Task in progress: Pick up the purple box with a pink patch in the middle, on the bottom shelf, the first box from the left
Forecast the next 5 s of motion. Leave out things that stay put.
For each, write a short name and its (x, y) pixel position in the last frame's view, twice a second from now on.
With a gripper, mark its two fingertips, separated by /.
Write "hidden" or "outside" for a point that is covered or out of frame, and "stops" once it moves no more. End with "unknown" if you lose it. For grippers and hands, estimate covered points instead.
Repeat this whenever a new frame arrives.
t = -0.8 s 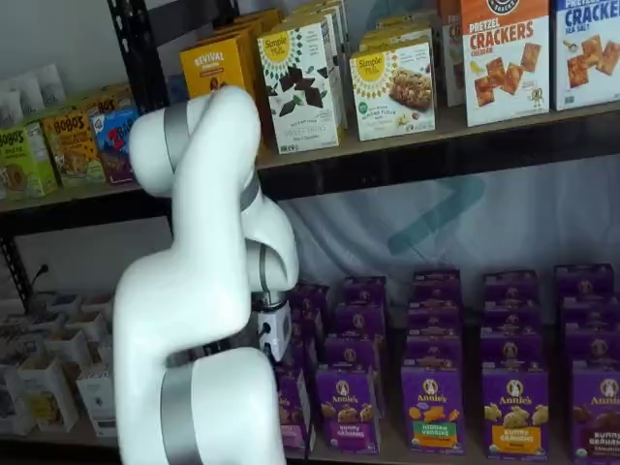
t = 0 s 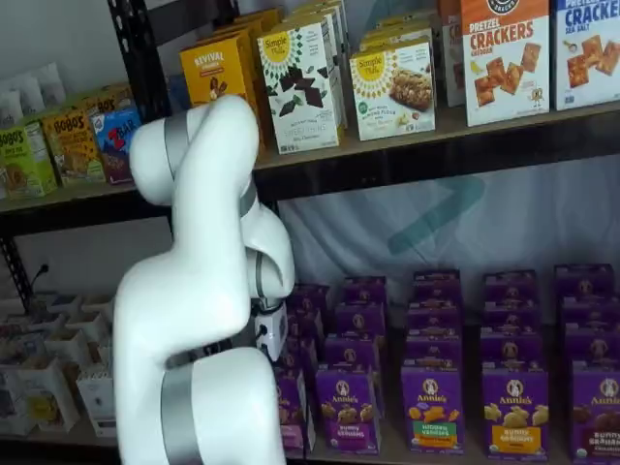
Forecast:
gripper: (271, 385)/(282, 356) (276, 386)/(287, 357) (281, 391)/(291, 363) (284, 400)/(294, 372) (283, 406)/(293, 378) (284, 406)/(291, 384) (285, 406)/(292, 386) (287, 403)/(292, 390) (289, 402)/(293, 390) (290, 401)/(294, 390) (286, 405)/(290, 393)

